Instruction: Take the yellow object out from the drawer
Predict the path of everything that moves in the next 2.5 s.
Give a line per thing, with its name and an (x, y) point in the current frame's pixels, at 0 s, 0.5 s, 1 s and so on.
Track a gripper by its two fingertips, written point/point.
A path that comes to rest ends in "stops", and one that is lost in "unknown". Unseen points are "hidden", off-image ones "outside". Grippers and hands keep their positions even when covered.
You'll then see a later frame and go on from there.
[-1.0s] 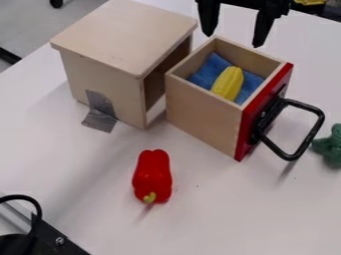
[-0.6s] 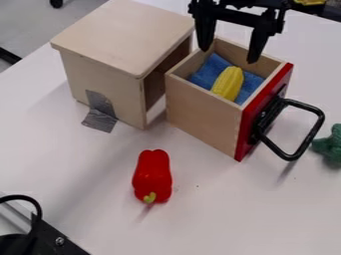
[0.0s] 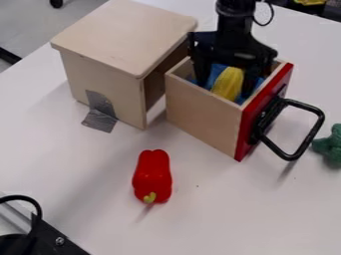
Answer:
yellow toy corn: (227, 86) (227, 88) (239, 67) (269, 14) (259, 25) (247, 50)
black robot gripper: (201, 87)/(245, 98) (205, 98)/(240, 108) (221, 77)/(252, 85) (251, 24)/(283, 28) (243, 34)/(272, 39) (230, 58)/(261, 65)

